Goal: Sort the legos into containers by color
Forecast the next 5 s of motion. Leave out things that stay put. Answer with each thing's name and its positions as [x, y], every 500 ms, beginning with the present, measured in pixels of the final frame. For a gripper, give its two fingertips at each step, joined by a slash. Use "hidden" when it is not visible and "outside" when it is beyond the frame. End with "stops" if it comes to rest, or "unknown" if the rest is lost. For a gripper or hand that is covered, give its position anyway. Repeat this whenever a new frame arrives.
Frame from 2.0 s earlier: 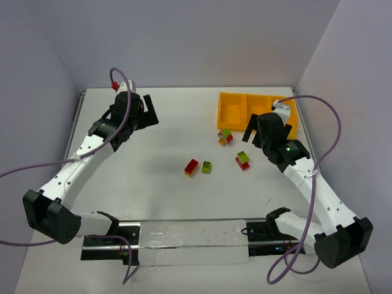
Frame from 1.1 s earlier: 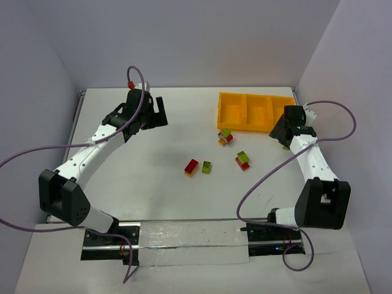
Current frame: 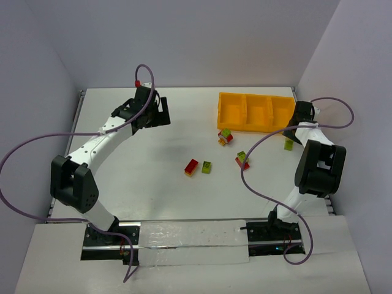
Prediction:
yellow brick with orange print: hidden hidden [249, 116] [224, 117] [219, 118] [215, 118] [216, 118] [236, 107] hidden [282, 111] [282, 111]
small green brick: hidden hidden [244, 120] [217, 121] [213, 122] [209, 123] [209, 123] [208, 125] [206, 125] stops
long green brick: [288, 144] [288, 131] [242, 124] [214, 127] [210, 129] [206, 130] [206, 130] [205, 132] [203, 132] stops
robot's left gripper: [147, 123]/[167, 120] [146, 119]/[166, 115] [146, 112]/[164, 105] [182, 123]/[191, 120] [200, 125]/[205, 124] [205, 124]/[207, 123] [206, 123]/[207, 122] [204, 126]/[206, 125] [201, 126]/[204, 125] [200, 127]/[203, 126] [198, 124]/[202, 124]
robot's right gripper: [289, 137]/[298, 141] [288, 124]/[295, 128] [245, 122]/[251, 124] [223, 122]/[227, 122] [220, 122]/[222, 123] [217, 124]/[219, 125] [218, 123]/[220, 124] [238, 112]/[243, 115] [279, 113]/[285, 117] [281, 102]/[290, 107] [275, 103]/[285, 109]

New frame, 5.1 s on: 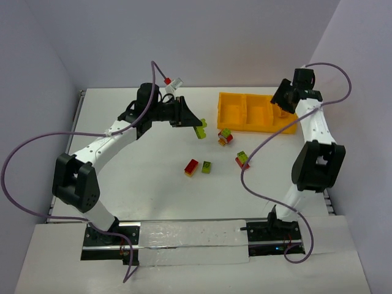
small green brick: [203, 123] [205, 123] [205, 123] [205, 122] [204, 121] [203, 121] [203, 121] [206, 119] [227, 107] hidden [257, 107]
long green brick: [200, 130] [201, 130] [201, 131] [201, 131] [200, 130] [200, 129] [200, 129] [199, 129] [195, 127] [194, 124] [194, 122]
robot's left gripper: [198, 124]/[202, 123] [201, 122]/[203, 122] [202, 122]/[203, 122] [202, 122]/[203, 123] [201, 121]/[202, 121] [201, 121]/[204, 123] [198, 121]/[201, 122] [199, 122]/[200, 122] [195, 121]/[196, 121] [193, 118]/[196, 118] [193, 118]/[196, 118]
robot's right gripper: [272, 102]/[282, 108] [214, 124]/[220, 124] [208, 127]/[210, 125] [204, 126]/[205, 126] [204, 125]/[204, 124] [202, 126]/[202, 126] [204, 125]/[204, 124] [205, 124]/[205, 123] [230, 108]/[234, 110] [256, 110]/[262, 113] [254, 102]/[267, 108]

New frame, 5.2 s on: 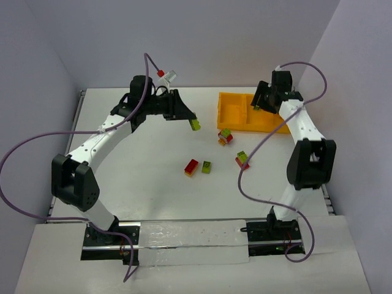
long green brick: [194, 122] [193, 121] [192, 120] [199, 115] [229, 109] hidden [258, 116] hidden [251, 112] [251, 112] hidden
robot's left gripper: [192, 117]/[196, 116] [191, 115]/[195, 114] [190, 115]/[194, 113] [188, 114]/[195, 112] [181, 117]/[195, 112] [179, 117]/[193, 113] [177, 117]/[191, 113] [172, 116]/[188, 112] stops
robot's right gripper: [251, 104]/[263, 108] [204, 127]/[218, 121] [190, 131]/[198, 126] [194, 126]/[197, 125] [230, 118]/[233, 118] [253, 117]/[256, 118] [251, 106]/[264, 109] [215, 135]/[231, 136] [197, 168]/[214, 167] [202, 169]/[211, 168] [215, 146]/[222, 147]

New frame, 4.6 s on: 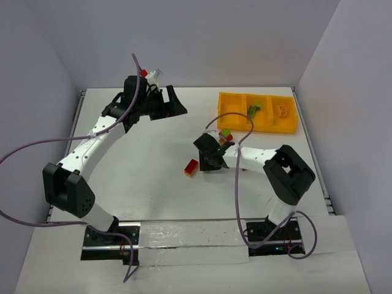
lime green brick: hidden [243, 157] [243, 157] [243, 157] [243, 157] [243, 157] [241, 157] [235, 156] stops
long red brick: [243, 164] [243, 164] [243, 164] [243, 164] [243, 164] [243, 164] [241, 163] [235, 163] stops
robot's right gripper: [203, 168]/[210, 167] [231, 131]/[239, 133] [262, 112]/[268, 116] [256, 104]/[268, 109] [234, 129]/[249, 131] [232, 158]/[250, 160] [232, 161]/[249, 161] [226, 160]/[242, 159] [229, 158]/[240, 157] [232, 158]/[239, 157] [233, 156]/[239, 156]

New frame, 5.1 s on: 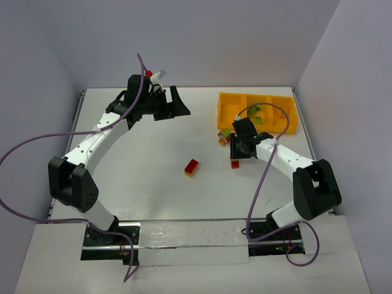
lime green brick: [235, 155] [235, 155] [235, 155] hidden [227, 127] [222, 127] [221, 128] [220, 129] [221, 129] hidden hidden
long red brick: [235, 162] [235, 162] [234, 160] [228, 148] [218, 130] [212, 131] [211, 134] [210, 136] [209, 135] [205, 131] [199, 134]
small red brick: hidden hidden hidden hidden [222, 129] [216, 130] [215, 132] [215, 134] [214, 133] [211, 129] [205, 131]
robot's left gripper: [174, 116]/[190, 112] [174, 116]/[190, 112] [174, 116]/[190, 112] [177, 117]/[191, 114] [197, 136]/[203, 136] [205, 133]/[207, 130] [212, 128]/[213, 126] [212, 130]/[214, 129] [211, 130]/[213, 129] [205, 124]/[207, 123] [200, 127]/[203, 126]
robot's right gripper: [233, 156]/[239, 156] [232, 156]/[239, 156] [234, 157]/[239, 157] [230, 142]/[236, 143] [222, 128]/[225, 129] [220, 128]/[222, 128] [218, 131]/[219, 131] [217, 132]/[219, 132] [218, 131]/[220, 131] [240, 109]/[245, 111] [252, 107]/[258, 109]

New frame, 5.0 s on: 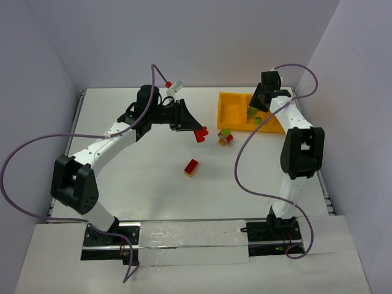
small red brick: [205, 131] [203, 132] [204, 133] [205, 132] [205, 132] [204, 131] [204, 131] [206, 129] [206, 128] [206, 128] [230, 111]
robot's right gripper: [253, 105]/[259, 108] [252, 103]/[264, 107] [225, 109]/[236, 109] [207, 133]/[210, 131] [204, 130]/[205, 128] [203, 130]/[205, 128] [203, 131]/[204, 129] [206, 129]/[208, 128] [203, 131]/[204, 131] [207, 130]/[207, 131] [229, 112]/[234, 114]

